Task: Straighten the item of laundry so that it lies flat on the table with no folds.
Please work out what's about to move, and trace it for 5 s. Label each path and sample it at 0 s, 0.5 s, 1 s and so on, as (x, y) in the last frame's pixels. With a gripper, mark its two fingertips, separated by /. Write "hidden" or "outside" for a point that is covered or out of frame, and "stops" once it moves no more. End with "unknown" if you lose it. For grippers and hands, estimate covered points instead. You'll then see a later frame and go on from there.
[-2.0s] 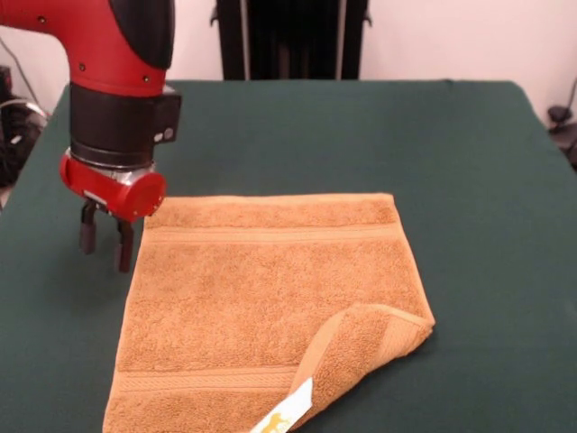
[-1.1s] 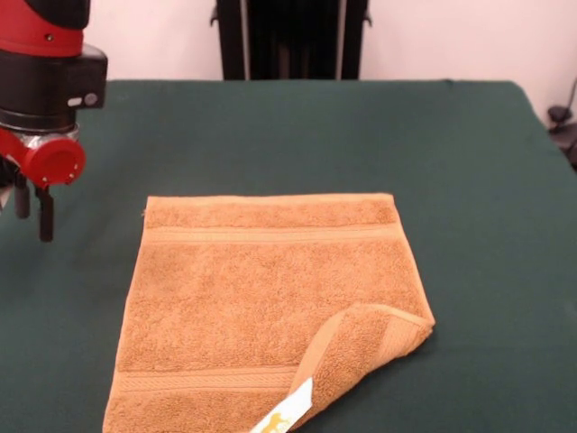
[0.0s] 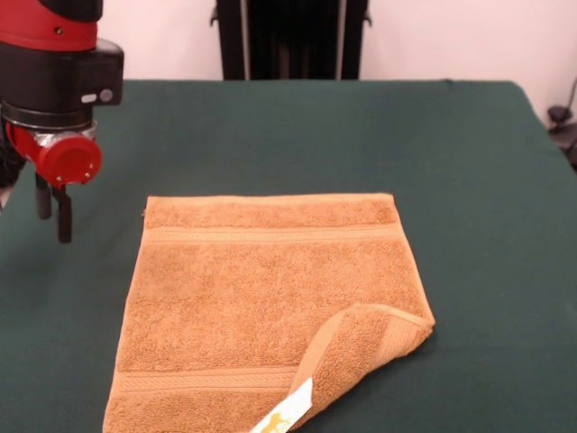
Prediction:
gripper: (64, 241)/(50, 223) (70, 227)/(56, 209) (64, 212)/(51, 195) (72, 217)/(59, 199) (124, 251)/(106, 232) (178, 275)/(155, 256) (198, 289)/(174, 271) (205, 315)/(181, 296) (221, 334)/(195, 314) (226, 342)/(199, 321) (226, 342)/(199, 321)

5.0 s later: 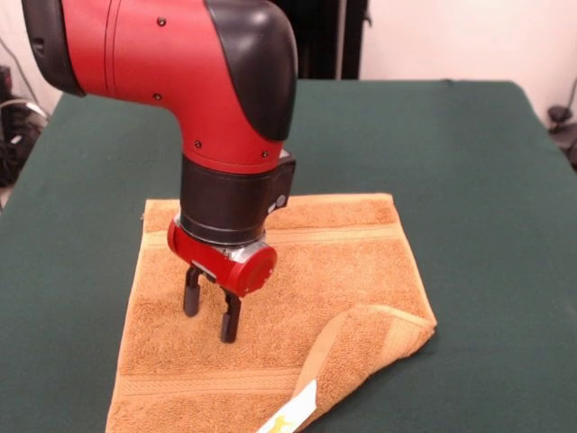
gripper: (226, 342)/(199, 321) (208, 323)/(181, 302) (163, 295)/(136, 273) (164, 295)/(136, 273) (176, 313)/(150, 291) (190, 331)/(163, 308) (199, 317)/(172, 295) (192, 264)/(164, 244) (176, 244)/(148, 224) (183, 251)/(155, 231) (211, 279)/(185, 259)

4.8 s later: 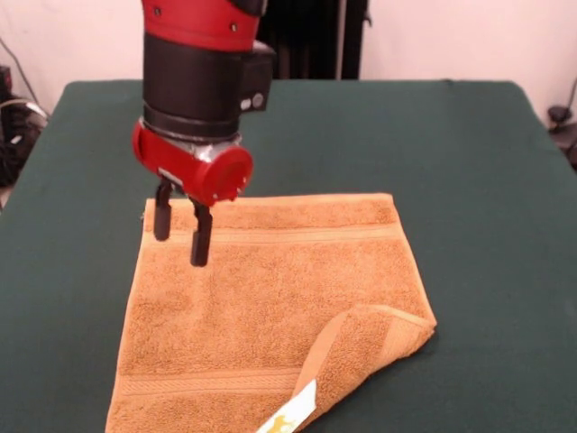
gripper: (197, 265)/(170, 245) (230, 293)/(204, 274) (267, 312)/(240, 293) (268, 312)/(241, 294) (272, 307)/(244, 289) (274, 286)/(244, 270) (270, 281)/(239, 264) (273, 284)/(243, 267) (298, 296)/(268, 279) (306, 301)/(277, 285) (306, 301)/(276, 285)

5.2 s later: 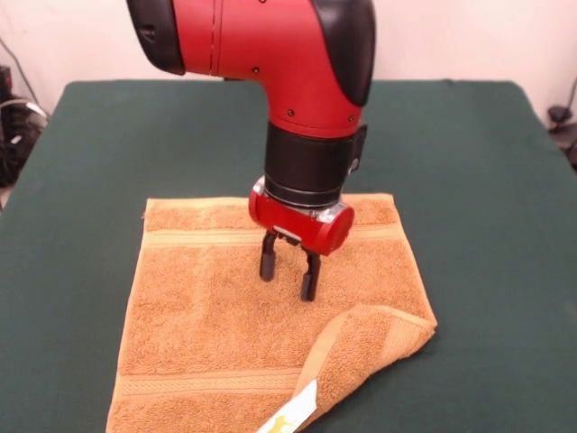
gripper: (305, 300)/(276, 284) (298, 279)/(269, 263) (281, 271)/(252, 255) (280, 270)/(251, 254) (281, 280)/(252, 264) (284, 293)/(256, 277) (283, 292)/(256, 277) (283, 293)/(256, 277) (283, 292)/(256, 277) (283, 293)/(256, 278) (281, 299)/(255, 280)

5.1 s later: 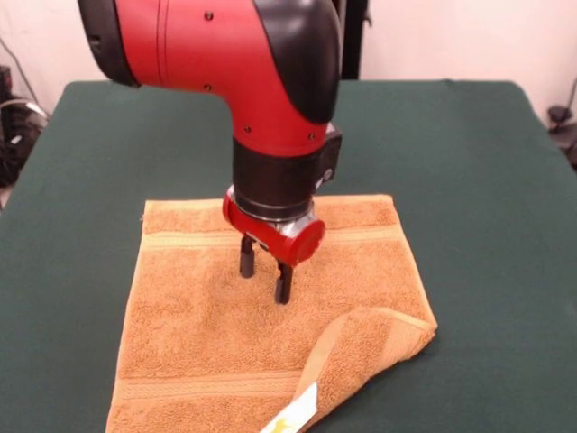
orange towel: (261, 309) (261, 320) (258, 331) stops
gripper: (280, 302)/(254, 282) (277, 316)/(252, 293) (271, 335)/(246, 310) (270, 335)/(244, 312) (210, 304)/(189, 285) (100, 254)/(88, 236) (85, 240)/(74, 223) (120, 239)/(103, 223) (104, 225)/(85, 209) (82, 212)/(63, 197) (100, 220)/(78, 205)

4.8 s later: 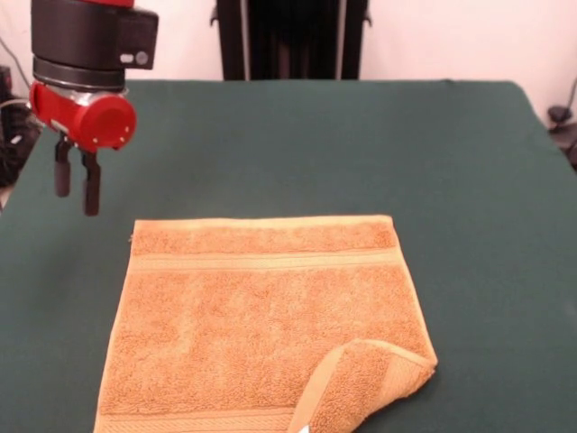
gripper: (90, 215)/(69, 200) (127, 239)/(103, 224) (178, 271)/(150, 256) (234, 276)/(202, 262) (267, 264)/(233, 250) (260, 239)/(228, 225) (252, 214)/(222, 201) (252, 212)/(222, 200) (268, 238)/(241, 227) (271, 245)/(244, 233) (223, 227)/(199, 215)

